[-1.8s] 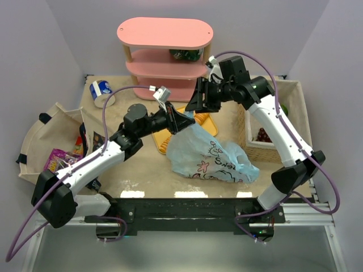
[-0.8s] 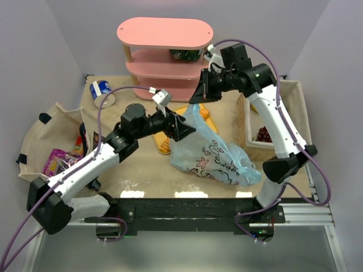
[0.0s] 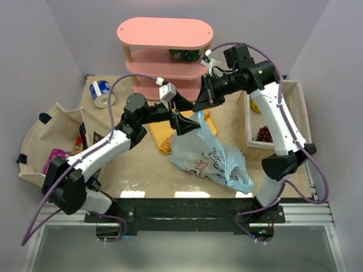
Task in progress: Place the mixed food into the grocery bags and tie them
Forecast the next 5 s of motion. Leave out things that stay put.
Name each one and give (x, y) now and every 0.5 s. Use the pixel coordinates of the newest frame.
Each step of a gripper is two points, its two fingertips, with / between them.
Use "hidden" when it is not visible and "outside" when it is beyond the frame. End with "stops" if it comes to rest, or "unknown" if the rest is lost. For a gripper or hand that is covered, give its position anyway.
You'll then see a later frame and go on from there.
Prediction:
light blue printed plastic bag: (208, 157) (209, 158) (209, 158) (208, 158) (208, 158) (208, 156) (209, 155) (203, 154) (190, 151) (185, 150) (185, 151)
robot's left gripper: (198, 107)/(202, 124) (201, 110)/(200, 127) (201, 105)/(203, 121) (199, 106)/(202, 123) (207, 109)/(207, 125) (206, 120)/(206, 134) (209, 122)/(209, 130) (199, 127)/(199, 127) (173, 123)/(173, 123) (164, 122)/(164, 122) (165, 122)/(165, 122)
robot's right gripper: (194, 110)/(194, 110) (194, 112)/(194, 112) (194, 112)/(195, 112) (195, 111)/(195, 111) (194, 111)/(194, 111) (191, 105)/(191, 105) (192, 102)/(192, 102) (189, 97)/(200, 97) (192, 107)/(195, 98) (188, 126)/(184, 113) (181, 143)/(176, 128)

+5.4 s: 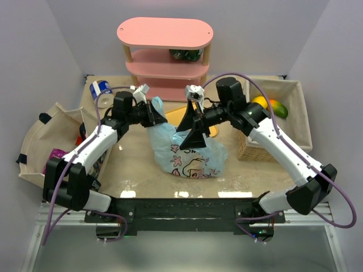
light blue printed plastic bag: (185, 150) (185, 150) (184, 148) (183, 148) (184, 153) (184, 161) (184, 167) stops
robot's left gripper: (166, 120)/(166, 120) (167, 122)/(167, 122) (165, 122)/(165, 122) (157, 132)/(157, 132) (160, 143)/(160, 143) (177, 149)/(177, 149) (179, 156)/(179, 156) (177, 152)/(178, 160) (173, 146)/(176, 160) (177, 145)/(178, 153) (178, 149)/(179, 152)
robot's right gripper: (180, 148)/(177, 132) (177, 145)/(175, 136) (183, 130)/(183, 130) (209, 100)/(209, 100) (216, 104)/(216, 104) (183, 134)/(183, 134) (177, 145)/(177, 145) (175, 145)/(175, 145) (175, 144)/(175, 144) (173, 148)/(173, 148) (176, 148)/(176, 148)

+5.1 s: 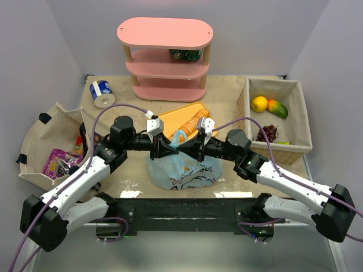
robot's left gripper: (178, 149)/(178, 151) (178, 153)/(178, 153) (178, 155)/(178, 155) (178, 155)/(178, 155) (178, 152)/(178, 153) (180, 153)/(180, 153) (178, 154)/(178, 154) (180, 151)/(180, 153) (184, 147)/(183, 152) (186, 150)/(186, 150) (187, 151)/(187, 151)
robot's right gripper: (177, 148)/(177, 148) (176, 155)/(181, 143) (170, 135)/(184, 126) (170, 142)/(172, 141) (178, 141)/(178, 141) (174, 153)/(174, 152) (180, 162)/(181, 162) (190, 159)/(190, 159) (192, 158)/(192, 158) (190, 162)/(199, 154) (197, 158)/(211, 146)

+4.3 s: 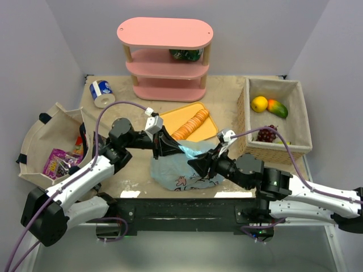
robot's left gripper: (186, 150)/(186, 150) (187, 150)/(187, 150) (186, 151)/(186, 151) (186, 151)/(186, 151) (186, 151)/(186, 151) (186, 148)/(186, 148) (187, 148)/(187, 155) (190, 147)/(189, 154) (189, 151)/(189, 151) (187, 158)/(187, 158) (186, 162)/(186, 162)
robot's right gripper: (188, 161)/(194, 157) (196, 158)/(209, 145) (207, 155)/(217, 146) (200, 154)/(209, 147) (199, 148)/(203, 144) (189, 153)/(189, 153) (187, 150)/(187, 149) (184, 147)/(184, 146) (180, 147)/(191, 138) (191, 169)/(199, 145) (191, 172)/(195, 155)

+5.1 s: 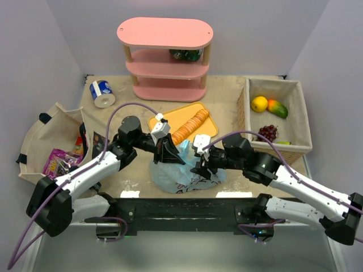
robot's left gripper: (186, 162)/(186, 162) (186, 159)/(186, 159) (189, 149)/(189, 149) (188, 149)/(188, 149) (187, 146)/(187, 146) (187, 146)/(187, 146) (187, 148)/(187, 148) (187, 151)/(187, 151) stops
robot's right gripper: (191, 170)/(194, 156) (192, 154)/(192, 154) (197, 144)/(198, 143) (198, 150)/(207, 142) (194, 156)/(195, 155) (184, 161)/(185, 160) (178, 167)/(182, 162) (187, 150)/(202, 136) (176, 137)/(184, 129) (185, 144)/(185, 144) (183, 161)/(183, 161)

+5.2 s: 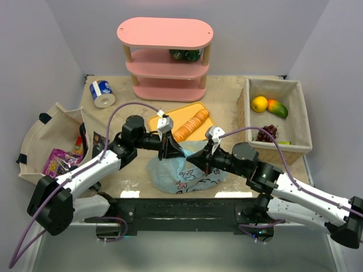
robot's left gripper: (186, 154)/(186, 154) (185, 157)/(185, 157) (186, 157)/(185, 159) (187, 155)/(186, 161) (188, 160)/(188, 161) (189, 160)/(189, 160) (187, 162)/(187, 162) (184, 166)/(184, 166) (184, 167)/(184, 167) (184, 165)/(184, 165) (185, 163)/(185, 163)
robot's right gripper: (187, 159)/(187, 159) (186, 161)/(186, 161) (187, 164)/(187, 164) (188, 165)/(188, 165) (188, 167)/(188, 167) (187, 168)/(187, 168) (190, 170)/(198, 154) (185, 170)/(187, 157) (184, 172)/(183, 165) (185, 168)/(186, 163) (182, 167)/(183, 164)

